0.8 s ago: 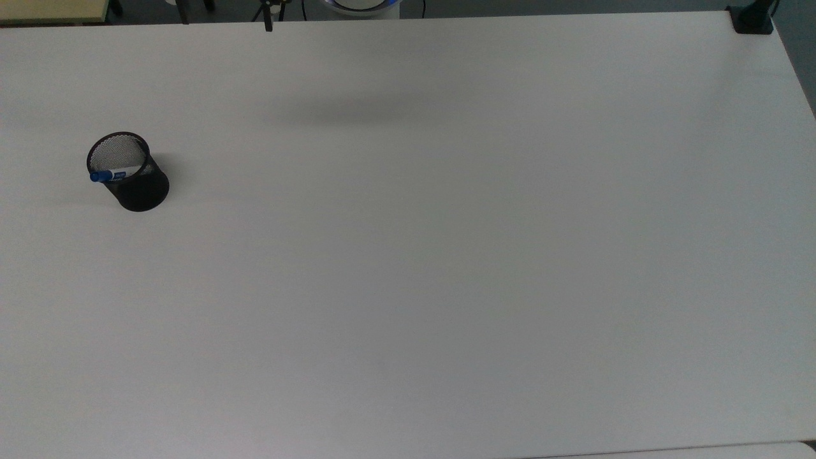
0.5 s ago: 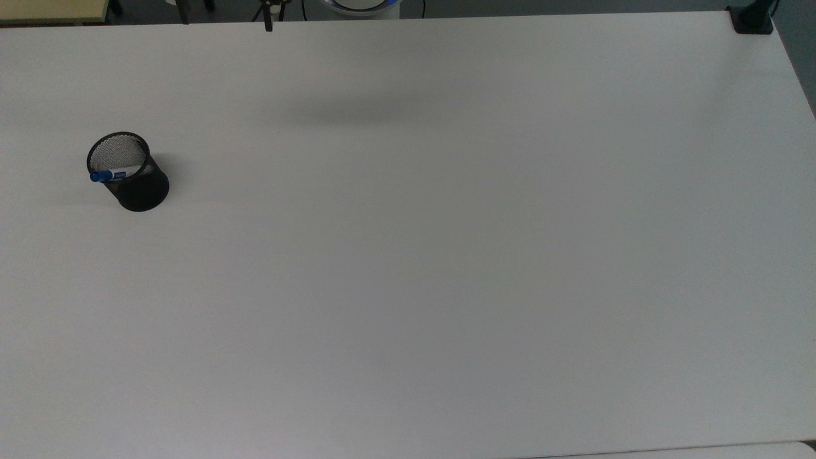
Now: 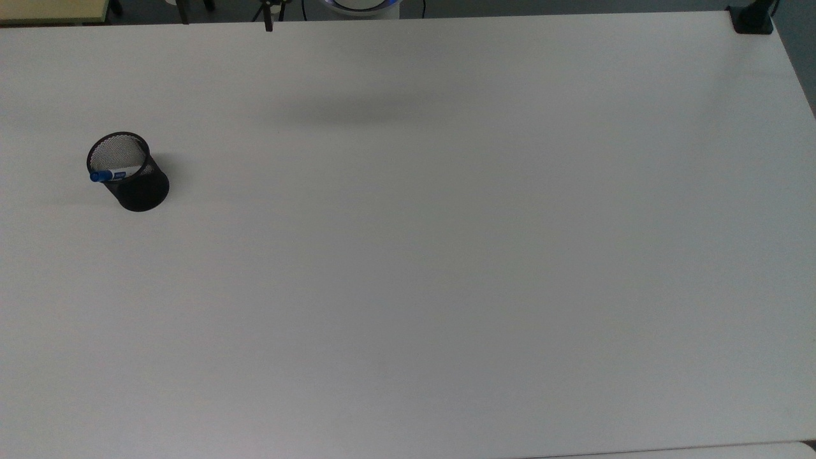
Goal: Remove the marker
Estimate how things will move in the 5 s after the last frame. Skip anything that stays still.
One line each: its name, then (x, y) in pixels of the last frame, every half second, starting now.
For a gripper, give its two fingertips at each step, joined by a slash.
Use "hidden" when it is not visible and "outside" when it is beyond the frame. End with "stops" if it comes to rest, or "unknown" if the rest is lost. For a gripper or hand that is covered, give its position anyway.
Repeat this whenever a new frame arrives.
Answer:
blue and white marker: (122, 173) (122, 173) (122, 173) (122, 173) (121, 173) (103, 129) hidden hidden hidden hidden hidden
gripper: (188, 19)/(265, 26) (166, 23)/(243, 20) (78, 83)/(151, 88) (78, 169)/(140, 180) (96, 195)/(105, 198) (60, 157)/(70, 160) (120, 108)/(130, 109) (230, 189)/(239, 190) (245, 234)/(253, 235) (255, 259)/(262, 259) (221, 252)/(271, 256)

